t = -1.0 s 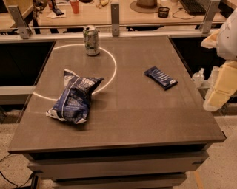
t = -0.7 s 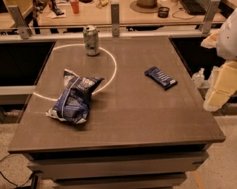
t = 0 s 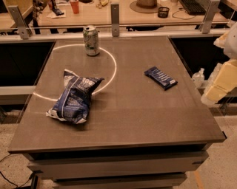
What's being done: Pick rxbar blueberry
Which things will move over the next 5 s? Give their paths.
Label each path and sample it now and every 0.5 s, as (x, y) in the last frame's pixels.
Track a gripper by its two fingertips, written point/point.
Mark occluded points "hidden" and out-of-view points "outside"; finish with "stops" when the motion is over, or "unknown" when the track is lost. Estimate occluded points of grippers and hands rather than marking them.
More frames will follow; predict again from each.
robot gripper: (206, 102)/(215, 43) (201, 95)/(227, 47) (199, 88)/(236, 52) (195, 84)/(235, 58) (188, 80)/(229, 58) (181, 78)/(223, 58) (175, 78)/(217, 58) (166, 79)/(208, 59) (158, 80)/(198, 60) (154, 83)/(193, 62) (150, 85)/(188, 64)

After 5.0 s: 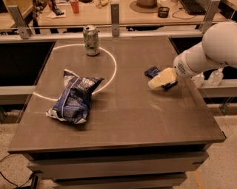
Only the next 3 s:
blue rxbar blueberry bar: (161, 78) (161, 78) (161, 78) (160, 79) (158, 76) (156, 71) (153, 66)
robot gripper: (150, 85)/(188, 64) (149, 88)/(184, 68) (149, 88)/(179, 69) (153, 84)/(166, 73) (153, 79)/(161, 71) (152, 74)/(158, 67) (151, 69)/(156, 63)

